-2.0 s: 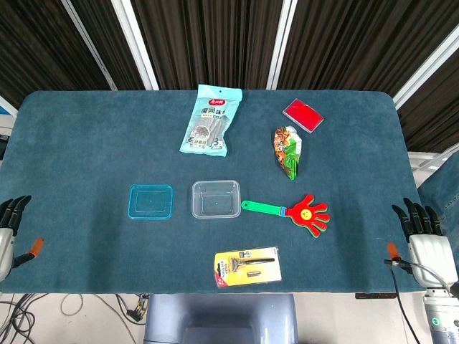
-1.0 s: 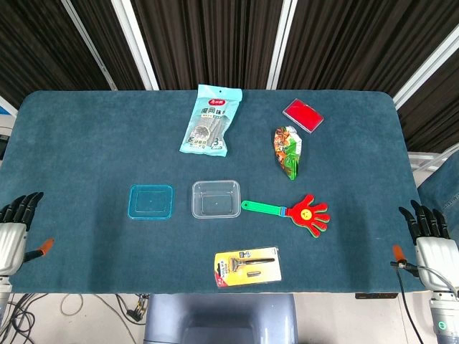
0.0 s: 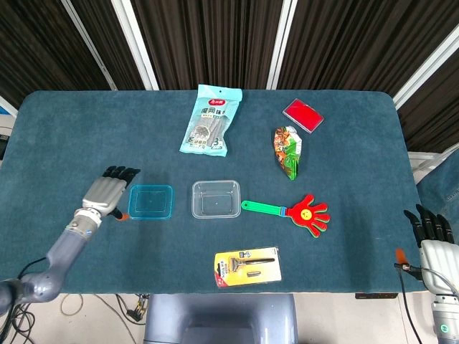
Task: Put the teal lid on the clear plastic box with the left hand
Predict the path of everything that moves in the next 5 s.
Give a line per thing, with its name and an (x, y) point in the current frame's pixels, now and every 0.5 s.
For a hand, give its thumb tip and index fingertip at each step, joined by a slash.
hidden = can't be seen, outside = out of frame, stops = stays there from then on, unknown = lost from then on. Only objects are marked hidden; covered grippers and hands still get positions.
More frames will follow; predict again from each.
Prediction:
teal lid: (151, 202) (151, 202) (151, 202) (151, 202) (151, 202) (150, 202) (149, 200) (153, 194) (164, 188) (186, 187) (208, 193)
left robot hand: (128, 216)/(140, 170) (143, 221)/(155, 176) (148, 224)/(160, 180) (149, 224)/(162, 181) (150, 224)/(162, 180) (151, 223)/(162, 181) (149, 220)/(159, 180) (153, 215)/(162, 175) (164, 210)/(174, 168) (184, 209)/(196, 165) (204, 214)/(218, 167)
right robot hand: (399, 249)/(404, 211) (402, 248)/(410, 209) (402, 247)/(410, 209) (404, 247)/(412, 209) (404, 248)/(414, 210) (405, 248)/(414, 210) (405, 249)/(415, 211) (406, 248)/(416, 210) (407, 248)/(417, 210) stops

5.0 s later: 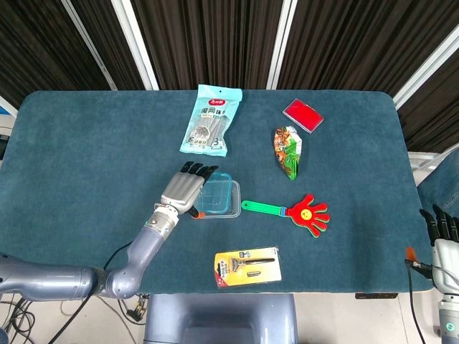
teal lid: (208, 193) (210, 193) (212, 188) (214, 193) (213, 194) stops
left robot hand: (204, 214)/(218, 167) (208, 215)/(219, 168) (214, 211)/(220, 163) (214, 216)/(222, 168) (213, 217)/(221, 169) (213, 219)/(222, 171) (213, 220)/(223, 173) stops

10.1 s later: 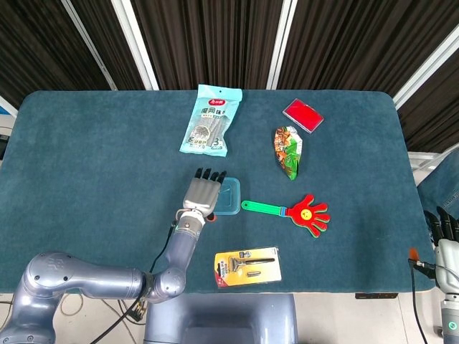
left robot hand: (215, 218)/(226, 171) (214, 217)/(225, 171) (216, 216)/(230, 170) (218, 208)/(232, 168) (217, 187)/(222, 173) (217, 190)/(221, 178) (219, 196)/(223, 185) (219, 198)/(223, 188) stops

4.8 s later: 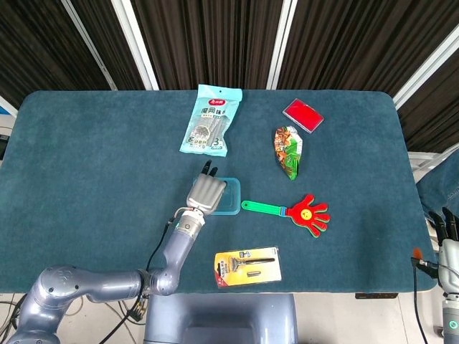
left robot hand: (219, 199)/(223, 190) (222, 197)/(227, 188) (228, 197)/(232, 188) (231, 199)/(235, 190) (233, 200)/(237, 191) (234, 199)/(237, 190) (232, 197)/(236, 188) (232, 190)/(235, 181) (231, 184)/(235, 175) stops

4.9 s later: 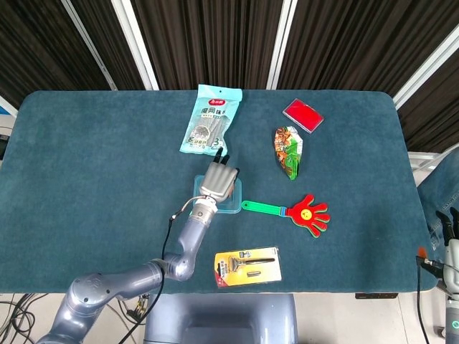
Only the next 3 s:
left robot hand: (233, 186)/(237, 176) (233, 186)/(236, 177) (232, 186)/(235, 177) (233, 183)/(237, 170) (201, 177)/(204, 156) (115, 191)/(115, 162) (64, 220)/(62, 190)
right robot hand: (421, 247)/(437, 211) (420, 248)/(435, 211) (419, 248)/(432, 211) (417, 247)/(430, 210) (414, 247)/(425, 209) (408, 247)/(415, 207) (404, 247)/(410, 206)

